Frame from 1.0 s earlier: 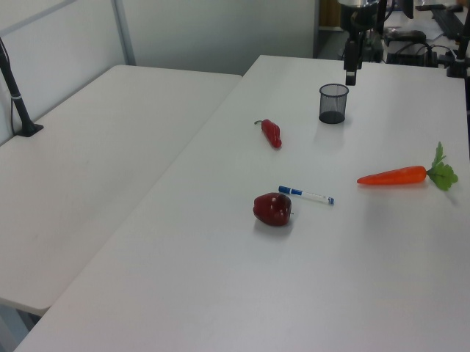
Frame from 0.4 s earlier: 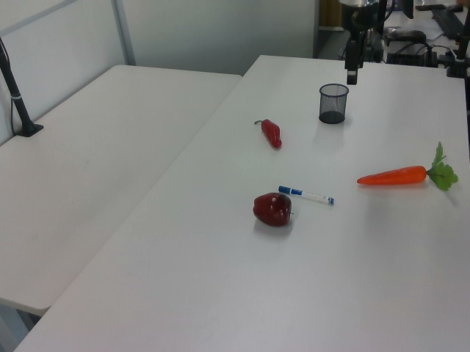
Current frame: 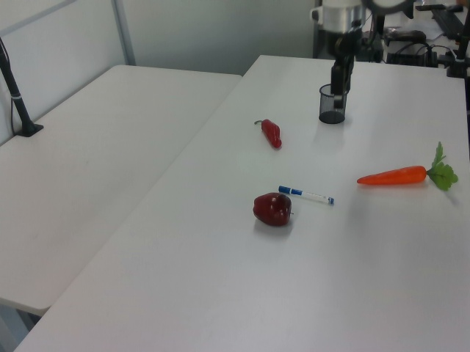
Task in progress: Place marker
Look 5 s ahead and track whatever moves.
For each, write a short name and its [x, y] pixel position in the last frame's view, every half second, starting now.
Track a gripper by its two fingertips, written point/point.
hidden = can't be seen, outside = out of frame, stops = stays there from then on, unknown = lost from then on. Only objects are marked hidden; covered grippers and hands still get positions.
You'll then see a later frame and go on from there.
blue and white marker: [306, 195] [306, 195] [306, 195] [306, 195] [306, 195] [302, 189] [302, 143] [307, 77] [317, 49] [330, 63] [327, 75]
gripper: [346, 90]/[339, 106] [323, 132]/[317, 150] [309, 161]/[302, 180] [300, 181]/[295, 193] [297, 191]/[295, 196] [294, 187]/[292, 191] [291, 136]/[288, 139] [300, 70]/[297, 72] [313, 41]/[309, 42] [326, 57]/[323, 59] [320, 69]/[317, 71]

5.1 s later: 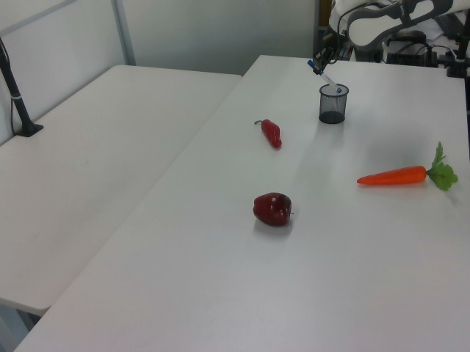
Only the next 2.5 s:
blue and white marker: [325, 77] [324, 83] [329, 97] stops
gripper: [320, 71]/[317, 73] [321, 74]/[317, 77] [325, 68]/[310, 77] [310, 66]/[295, 78] [335, 58]/[323, 73] unknown

